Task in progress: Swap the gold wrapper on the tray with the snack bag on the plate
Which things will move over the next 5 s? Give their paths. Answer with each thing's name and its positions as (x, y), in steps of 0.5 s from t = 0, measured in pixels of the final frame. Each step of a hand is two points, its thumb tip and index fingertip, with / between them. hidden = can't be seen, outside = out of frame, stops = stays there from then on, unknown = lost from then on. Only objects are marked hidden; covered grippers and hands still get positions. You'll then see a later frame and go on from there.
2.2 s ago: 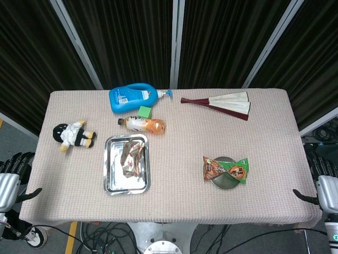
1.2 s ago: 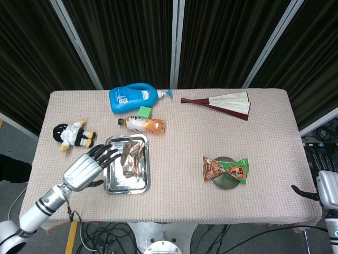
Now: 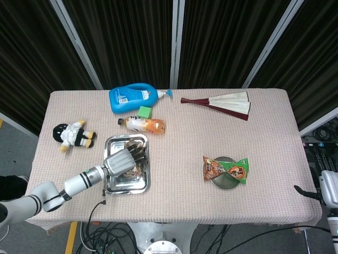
gold foil wrapper: (133, 158) (136, 159) (146, 155) (162, 149) (176, 149) stops
green and orange snack bag: (226, 169) (226, 169) (226, 169) (226, 169) (226, 169) (226, 169) (226, 169) (226, 169) (226, 170) (223, 173) (194, 177)
left robot hand: (133, 171)/(146, 159) (136, 168)/(148, 160) (145, 164)/(156, 157) (161, 159)/(173, 152) (174, 156)/(186, 148) (149, 151)/(162, 133) (87, 157)/(95, 128) (56, 177)/(50, 145) (46, 185)/(36, 153) (37, 185)/(24, 153) (35, 187)/(22, 155)
right robot hand: (294, 186)/(309, 152) (294, 186)/(309, 153) (295, 187)/(310, 153) (296, 186)/(312, 153) (297, 186)/(313, 153) (288, 185)/(299, 151) (258, 181)/(254, 145) (234, 182)/(224, 151) (225, 177)/(217, 154) (221, 176)/(214, 160) (194, 182)/(185, 164)

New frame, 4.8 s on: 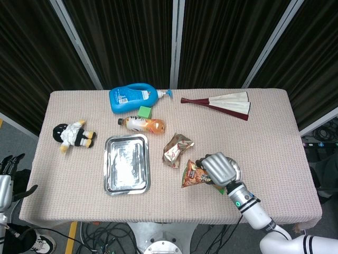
gold foil wrapper: (176, 150) (176, 150) (176, 150) (176, 150) (176, 150) (177, 153) (191, 151) (221, 163) (226, 173) stops
green and orange snack bag: (205, 177) (178, 177) (172, 178) stops
left robot hand: (37, 186)/(25, 154) (32, 188)/(19, 157) (36, 187)/(23, 155) (38, 186)/(25, 154) (37, 186)/(25, 155) (37, 188)/(25, 157) (40, 187)/(28, 156) (44, 185)/(35, 153) (51, 186)/(43, 154) (72, 188)/(72, 156) (117, 191)/(126, 159)
right robot hand: (206, 182)/(197, 163) (176, 182)/(166, 166) (170, 174)/(157, 150) (174, 160)/(165, 140) (174, 156)/(165, 139) (175, 156)/(168, 144) (192, 153)/(183, 140) (224, 164)/(215, 151) (233, 172)/(227, 155) (253, 162)/(250, 131) (281, 149)/(288, 111)

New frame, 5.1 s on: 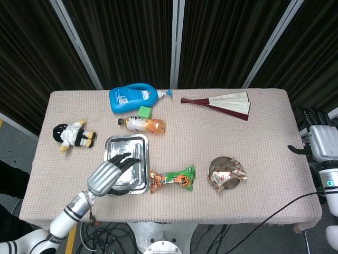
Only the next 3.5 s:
green and orange snack bag: (172, 179) (172, 179) (172, 179) (171, 179) (164, 174) (136, 157) (127, 161) (126, 162)
left robot hand: (129, 192)/(140, 160) (160, 194)/(175, 166) (168, 193)/(184, 166) (170, 186)/(177, 171) (161, 179)/(166, 166) (131, 163)/(135, 147) (105, 162)/(106, 136) (74, 161)/(72, 132)
right robot hand: (288, 146)/(298, 108) (302, 144)/(315, 105) (312, 146)/(324, 107) (315, 147)/(327, 107) (312, 146)/(325, 107) (304, 146)/(317, 106) (303, 156)/(317, 117) (308, 172)/(321, 132)

